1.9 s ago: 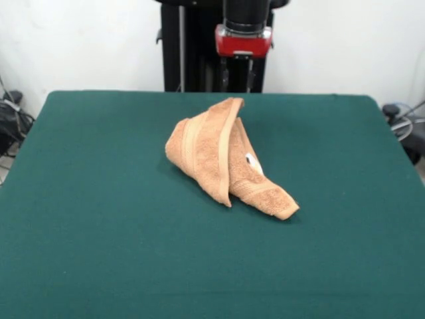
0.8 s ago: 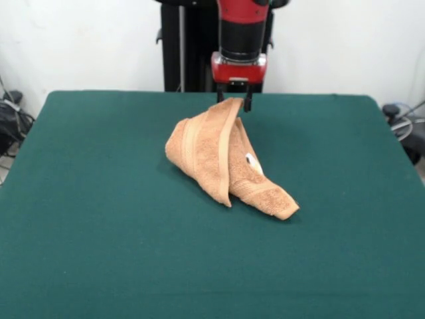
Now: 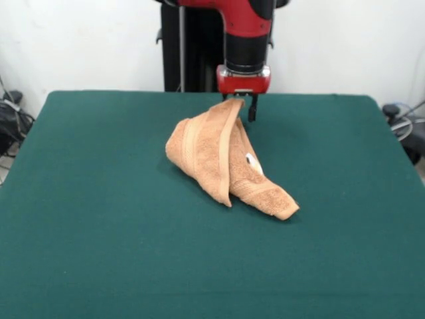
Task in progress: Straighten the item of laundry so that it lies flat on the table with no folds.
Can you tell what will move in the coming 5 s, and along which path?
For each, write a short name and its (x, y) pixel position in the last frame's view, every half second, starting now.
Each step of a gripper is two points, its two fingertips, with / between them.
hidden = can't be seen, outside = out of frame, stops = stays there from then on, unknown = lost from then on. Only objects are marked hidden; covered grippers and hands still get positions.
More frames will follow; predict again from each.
orange towel: (224, 161) (224, 161) (222, 161) (220, 163) (219, 164) (216, 164) (212, 164) (208, 165) (207, 166) (203, 167) (199, 167)
robot gripper: (224, 120)/(252, 121) (223, 119)/(251, 120) (217, 113)/(245, 114) (222, 115)/(236, 116) (224, 118)/(235, 119) (216, 118)/(227, 118) (205, 118)/(216, 118) (198, 122)/(210, 121) (193, 128)/(206, 127) (179, 130)/(192, 128) (154, 136)/(168, 134)

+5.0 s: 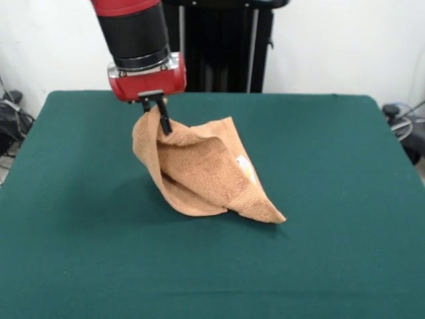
orange towel: (199, 167) (189, 165) (176, 162) (157, 157) (135, 144) (107, 117) (85, 108) (81, 104) (84, 99) (83, 96) (110, 73)
robot gripper: (154, 136)/(168, 134) (141, 130)/(155, 128) (130, 118)/(145, 115) (115, 105)/(132, 101) (99, 81)/(116, 78) (80, 40)/(99, 37) (68, 12)/(88, 9) outside outside outside outside

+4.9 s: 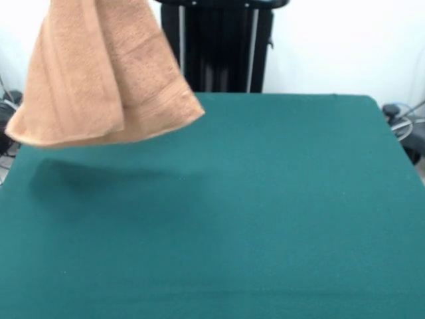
orange towel: (100, 74) (152, 66) (283, 90) (302, 112) (326, 150) (348, 179) (348, 185) (349, 177) (349, 172) (328, 153) (295, 130)
robot gripper: outside outside outside outside (348, 28)/(370, 33) (393, 64)/(413, 69) (388, 72)/(407, 76) (384, 64)/(406, 69) (381, 60)/(404, 64) (332, 43)/(354, 46) (275, 13)/(297, 14)

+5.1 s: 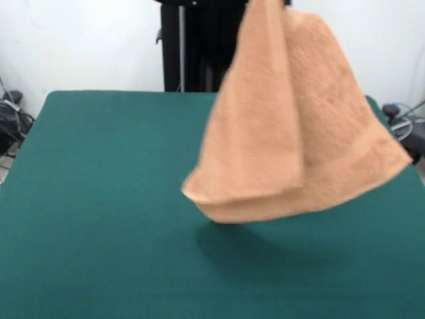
orange towel: (288, 126) (262, 73) (267, 82) (263, 100) (235, 108) (238, 106) (240, 122) (237, 146) (234, 169) (229, 189) (226, 199)
robot gripper: (264, 5)/(287, 7) outside outside (247, 1)/(267, 1) (216, 2)/(235, 1) (217, 1)/(236, 0) (237, 25)/(254, 25) (251, 62)/(266, 63) (260, 104)/(275, 104) (262, 143)/(276, 143) (252, 173)/(266, 173)

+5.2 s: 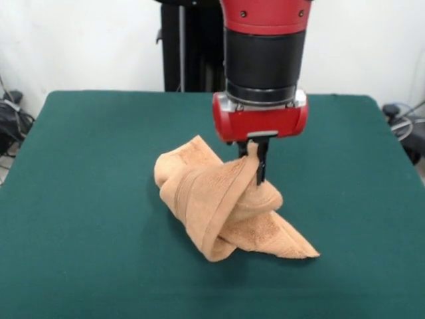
orange towel: (225, 201) (218, 222) (209, 251) stops
robot gripper: (246, 184)/(260, 184) (232, 205)/(258, 204) (216, 219)/(262, 216) (215, 221)/(262, 218) (222, 221)/(268, 218) (253, 222)/(298, 216) (254, 224)/(298, 220) (244, 237)/(285, 233) (232, 260)/(273, 256) (233, 272)/(273, 268) (236, 282)/(274, 278)

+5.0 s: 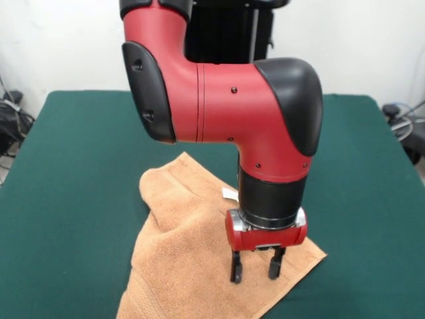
orange towel: (210, 252) (210, 252) (211, 251) (211, 251) (242, 246) (294, 235) (348, 215) stops
robot gripper: (236, 282)/(274, 278) (238, 283)/(272, 279) (250, 283)/(264, 281) (252, 282)/(265, 280) (294, 254)/(308, 253) (361, 211)/(374, 211) (413, 173)/(424, 175) (397, 173)/(414, 176) (358, 180)/(392, 188) (335, 185)/(372, 194) (296, 197)/(332, 209)

